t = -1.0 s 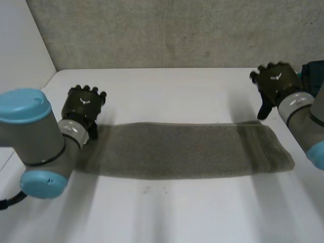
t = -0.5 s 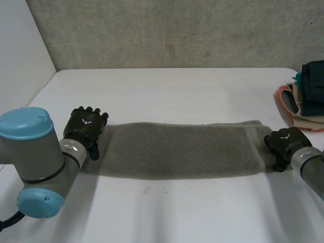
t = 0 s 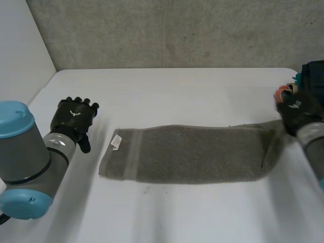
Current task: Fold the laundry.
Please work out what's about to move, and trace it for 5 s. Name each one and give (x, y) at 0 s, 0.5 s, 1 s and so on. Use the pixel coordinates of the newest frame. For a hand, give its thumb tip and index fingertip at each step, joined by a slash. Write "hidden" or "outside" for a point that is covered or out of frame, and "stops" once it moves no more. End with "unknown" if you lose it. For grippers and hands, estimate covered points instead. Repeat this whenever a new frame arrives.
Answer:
gray towel: (195, 153) (161, 153) (154, 155) (162, 158) (153, 164) (153, 166) (153, 169) (153, 169) (152, 167) (175, 147) (211, 108)
left black robot hand: (86, 150)/(96, 105) (84, 142)/(91, 96) (99, 148)/(108, 101) (117, 157)/(127, 110) (105, 149)/(111, 100) (118, 155)/(124, 108) (130, 162)/(138, 115) (150, 144)/(179, 92) (155, 145)/(187, 91) (151, 140)/(183, 87) (145, 134)/(176, 81)
right black robot hand: (289, 133)/(279, 106) (172, 155)/(149, 120) (169, 165)/(146, 130) (209, 171)/(193, 142) (141, 183)/(119, 155) (162, 173)/(144, 139) (184, 163)/(169, 122) (173, 193)/(153, 147) (163, 194)/(144, 153) (183, 166)/(168, 135) (219, 115)/(207, 92)

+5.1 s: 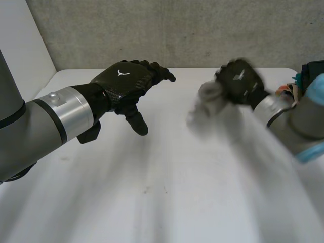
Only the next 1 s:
gray towel: (220, 96) (319, 20) (319, 77)
robot's right hand: (237, 83) outside outside

